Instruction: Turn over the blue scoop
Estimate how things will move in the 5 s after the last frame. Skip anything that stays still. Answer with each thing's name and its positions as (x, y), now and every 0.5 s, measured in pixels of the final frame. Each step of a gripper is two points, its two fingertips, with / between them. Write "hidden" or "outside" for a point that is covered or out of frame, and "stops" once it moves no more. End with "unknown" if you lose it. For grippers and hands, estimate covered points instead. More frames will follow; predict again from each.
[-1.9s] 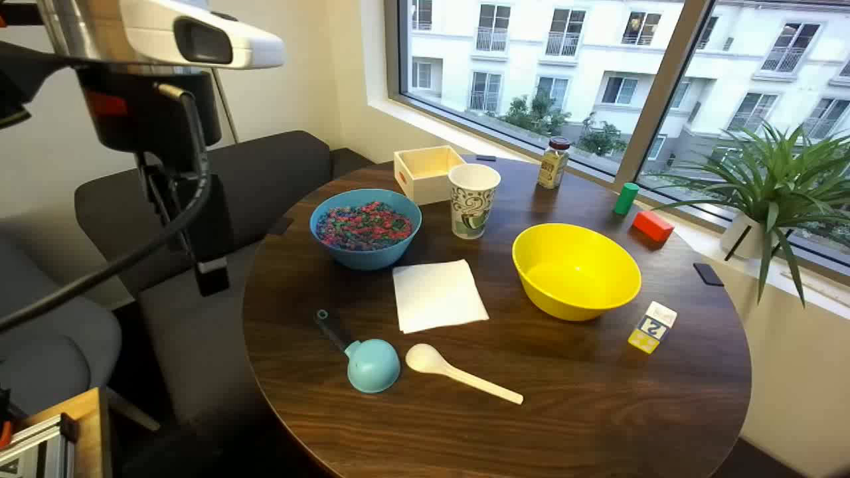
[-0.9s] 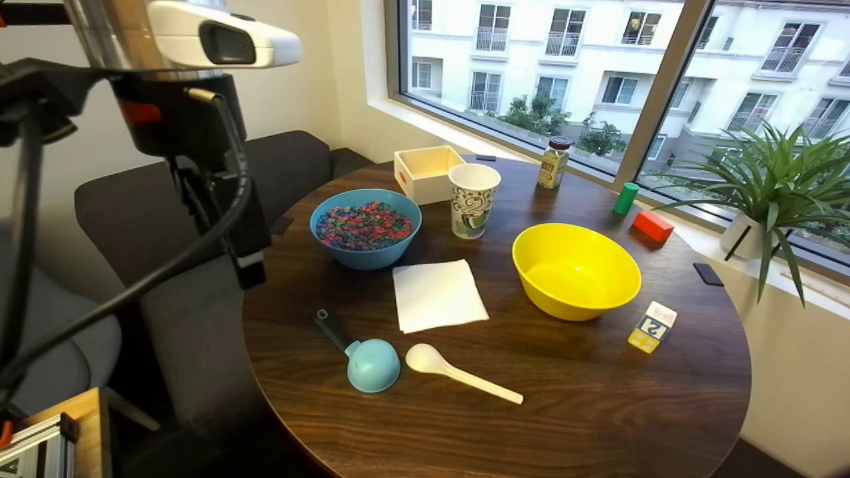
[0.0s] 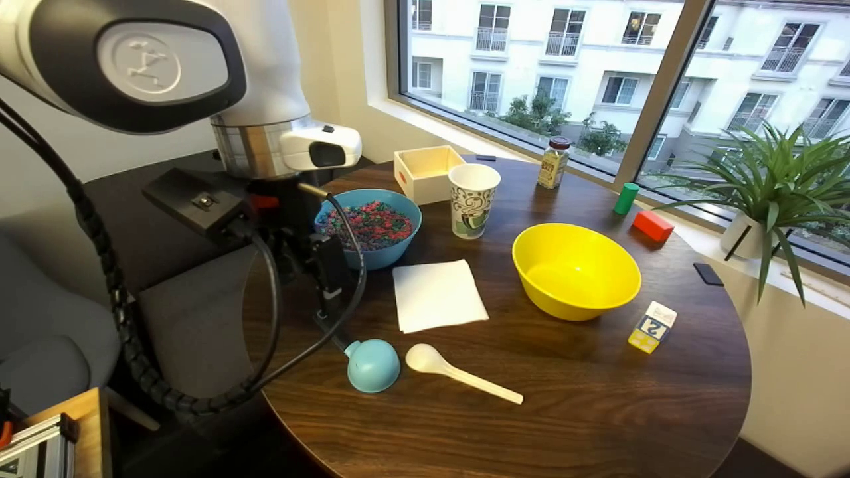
blue scoop: (363, 356) (363, 356) (363, 356) (363, 356) (365, 358) (367, 361) (369, 362) (369, 362) (369, 363) (367, 369) (362, 382)
gripper: (332, 309)/(290, 285) (341, 327)/(297, 309) (349, 331)/(305, 317) (353, 332)/(310, 319) (356, 334)/(313, 322) (359, 338)/(319, 327) (357, 340)/(334, 334) (365, 337)/(332, 328) (379, 324)/(337, 315) (389, 322)/(349, 314) (383, 326)/(359, 321)

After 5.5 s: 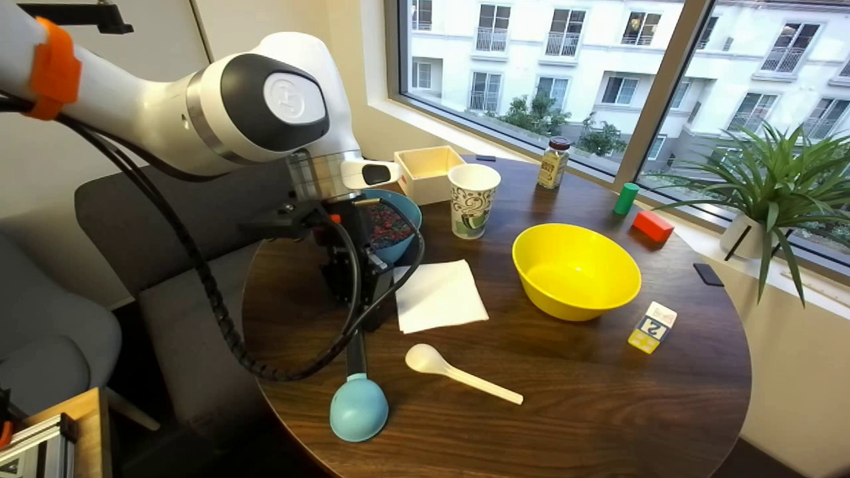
gripper: (374, 327)/(371, 326) (384, 329)/(368, 325) (375, 332)/(340, 320) (365, 337)/(333, 326) (374, 336)/(343, 328) (377, 338)/(349, 332) (374, 344)/(354, 339) (376, 346)/(358, 341) (387, 345)/(361, 343) (394, 349)/(372, 349) (395, 356)/(386, 356)

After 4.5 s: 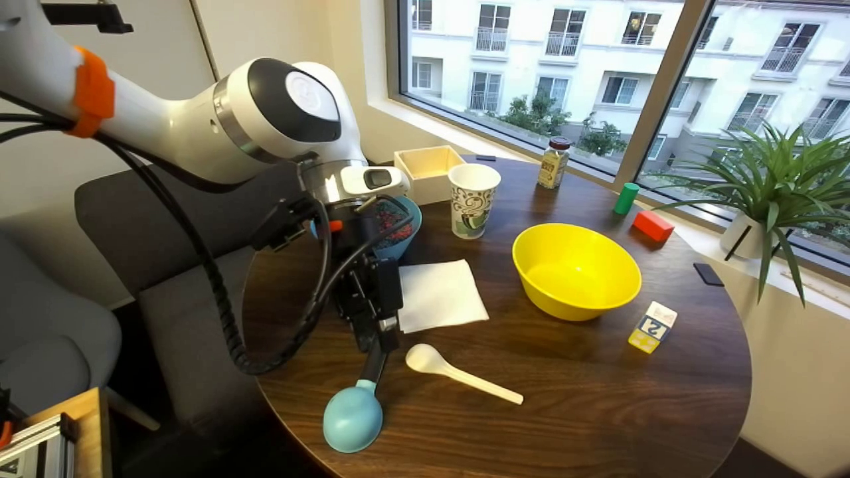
blue scoop: (357, 402) (358, 405) (363, 404) (362, 378) (364, 363) (369, 366) (375, 368) (334, 357) (353, 369) (342, 365) (357, 370)
gripper: (394, 348)/(371, 348) (395, 355)/(385, 356) (398, 356)/(395, 357) (400, 338)/(398, 338) (388, 311)/(386, 310) (373, 309)/(370, 308) (366, 307)/(363, 305) (362, 304)/(359, 301) (370, 310)/(350, 291) (361, 322)/(319, 279) (342, 334)/(300, 287)

